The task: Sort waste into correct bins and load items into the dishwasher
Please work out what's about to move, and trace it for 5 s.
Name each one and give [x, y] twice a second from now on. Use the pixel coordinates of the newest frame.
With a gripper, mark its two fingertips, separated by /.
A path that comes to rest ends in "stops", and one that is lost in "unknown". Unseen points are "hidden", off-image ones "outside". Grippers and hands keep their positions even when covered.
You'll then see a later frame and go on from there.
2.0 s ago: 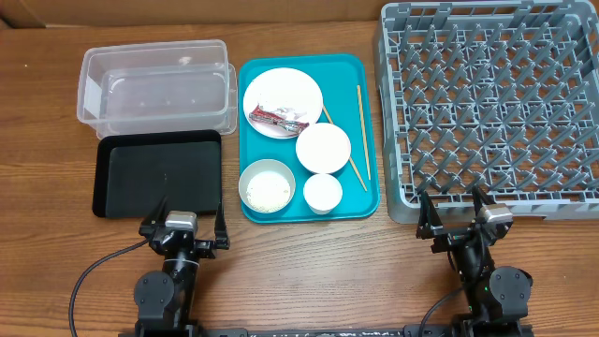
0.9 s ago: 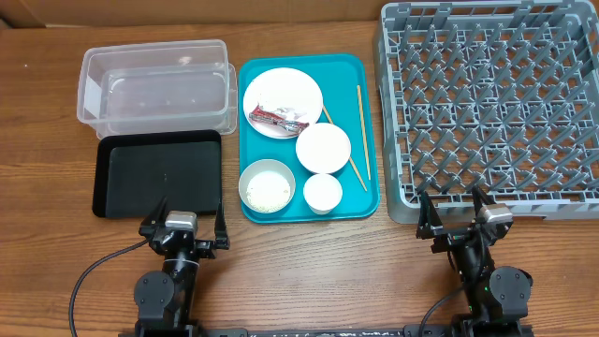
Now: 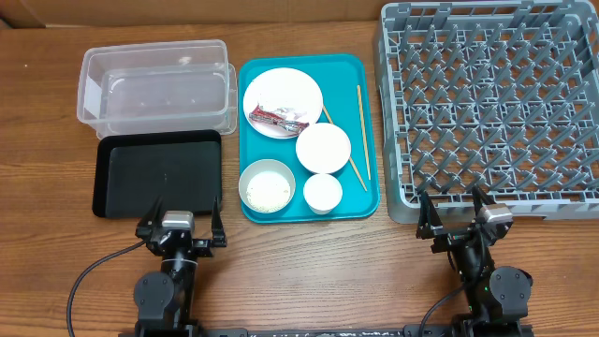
crumpled white napkin: [280, 102] [280, 102] [280, 102] [280, 102] [280, 102] [280, 102] [284, 103] [285, 103] [287, 103] [291, 75] [232, 67]
red wrapper: [278, 119] [278, 119] [278, 119] [278, 119] [278, 119] [278, 119] [278, 119] [291, 119] [295, 125] [284, 105] [230, 98]
robot's left gripper: [163, 196]/[214, 198] [180, 181]/[234, 198] [188, 122]/[243, 153] [218, 33]/[267, 63] [273, 52]/[314, 84] [261, 61]/[309, 68] [261, 107]/[297, 90] [272, 124]/[293, 113] [282, 117]/[282, 117] [280, 84]/[280, 84] [224, 81]/[224, 81]
robot's right gripper: [424, 192]/[471, 186] [424, 191]/[472, 177] [431, 179]/[482, 159] [422, 147]/[470, 137] [404, 134]/[447, 130] [394, 142]/[433, 136] [394, 147]/[431, 143] stops

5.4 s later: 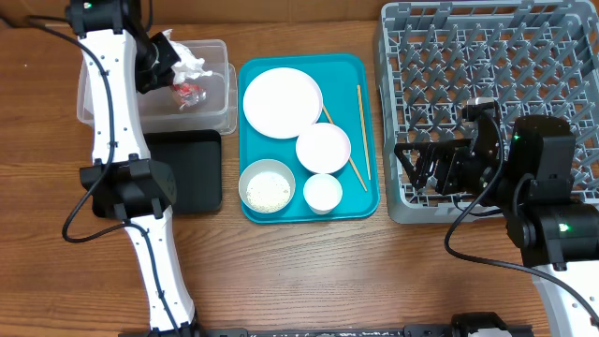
crumpled white napkin: [185, 61] hidden hidden hidden hidden [186, 89] [186, 89] [186, 89] [186, 89] [186, 89] hidden
red wrapper: [187, 94] [184, 104] [181, 115] [178, 124] [178, 124] [178, 124] [178, 124] [178, 124] [178, 124] [178, 124] hidden
grey bowl: [267, 185] [267, 185] [267, 185] [267, 185] [267, 185] [266, 185] [263, 184] [261, 183] [258, 181] [250, 180] [229, 166]
white rice: [268, 191] [268, 191] [268, 191] [268, 191] [268, 191] [267, 190] [264, 189] [261, 188] [258, 186] [250, 184] [228, 170]
robot's left gripper: [168, 84]/[172, 81] [146, 93]/[185, 68] [144, 53]/[195, 33] [231, 132]/[278, 126] [258, 171]/[289, 168] [267, 168]/[288, 165] [280, 172]/[294, 171] [284, 176]/[291, 176] [280, 184]/[282, 184] [276, 183]/[276, 183] [266, 156]/[266, 156]

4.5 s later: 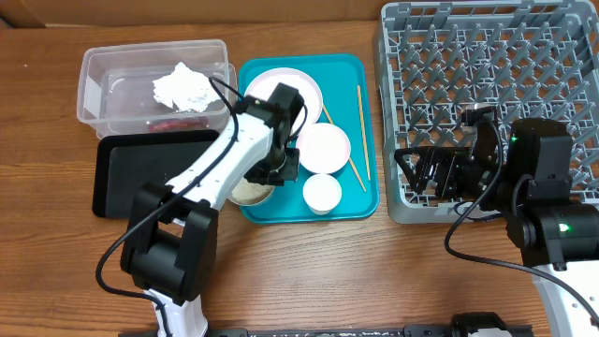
grey bowl: [250, 180] [229, 166] [210, 158] [195, 156] [180, 154] [170, 142] [168, 139] [166, 139] [226, 131] [260, 155] [269, 174]
white rice: [250, 184] [228, 170] [207, 165] [186, 174] [165, 183] stops
wooden chopstick: [344, 148] [344, 148] [344, 148] [344, 148] [344, 148] [344, 148] [344, 148] [344, 148] [344, 148] [344, 148] [356, 143]
robot's left gripper: [276, 183]/[276, 183] [266, 156]/[266, 156] [225, 149]/[225, 149] [190, 142]/[190, 142] [177, 146]/[177, 146] [157, 131]/[157, 131] [153, 129]/[153, 128] [149, 127]/[149, 127] [217, 119]/[217, 119] [287, 161]/[287, 161] [286, 167]/[291, 168]

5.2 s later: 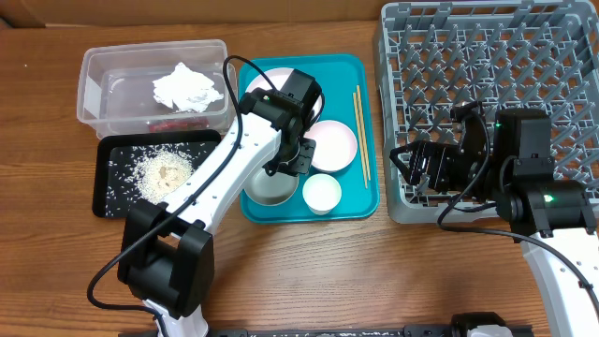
white cup: [322, 193] [322, 193] [323, 194] [324, 194] [322, 156] [321, 109] [327, 106] [333, 109] [344, 109] [421, 118] [427, 154]
robot's left gripper: [287, 166]/[294, 168] [296, 172]/[314, 178] [307, 185]/[315, 188] [310, 186]/[310, 186] [305, 146]/[305, 146] [298, 109]/[298, 109] [304, 109]/[304, 109] [313, 114]/[313, 114] [312, 117]/[313, 113] [294, 122]/[300, 118] [283, 138]/[295, 136]
robot's right gripper: [391, 155]/[429, 158] [391, 155]/[429, 158] [391, 154]/[429, 158] [391, 154]/[429, 158] [387, 148]/[422, 150] [349, 121]/[366, 111] [333, 122]/[342, 107] [334, 120]/[340, 110] [345, 116]/[351, 108] [428, 120]/[444, 133] [421, 160]/[449, 172]

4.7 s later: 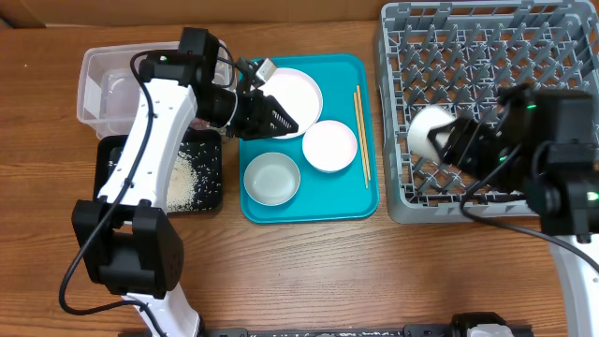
white cup: [431, 132] [424, 173] [422, 185] stops
robot's left gripper: [287, 131]/[297, 128] [281, 140]/[293, 138] [280, 140]/[292, 139] [262, 110]/[276, 110] [216, 81]/[235, 79] [201, 82]/[229, 77] [199, 83]/[230, 78] [198, 83]/[232, 78] [188, 85]/[241, 76] stops
robot's right gripper: [431, 139]/[456, 151] [418, 168]/[446, 179] [411, 169]/[452, 185] [397, 119]/[437, 133] [343, 134]/[368, 142] [348, 154]/[363, 159] [348, 163]/[356, 165] [352, 165]/[352, 165] [364, 149]/[364, 149] [426, 116]/[426, 116] [512, 39]/[512, 39]

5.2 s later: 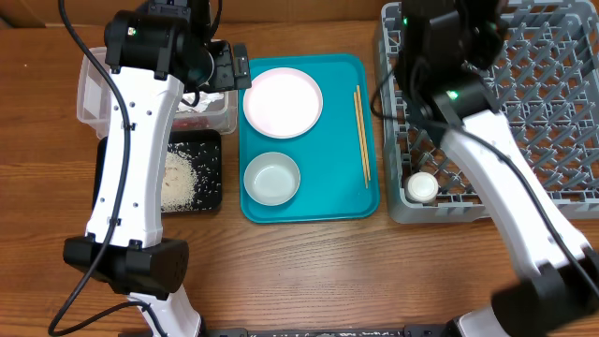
pale pink bowl: hidden [468, 6] [444, 14] [433, 21] [412, 48] [406, 56] stops
robot's right gripper: [502, 5]/[502, 5] [477, 14]/[478, 14] [456, 25]/[456, 25] [447, 29]/[448, 29] [390, 38]/[429, 31] [383, 37]/[427, 31] [348, 76]/[394, 83] [323, 91]/[366, 102] [321, 94]/[363, 106] [320, 97]/[362, 109] [318, 105]/[355, 119]

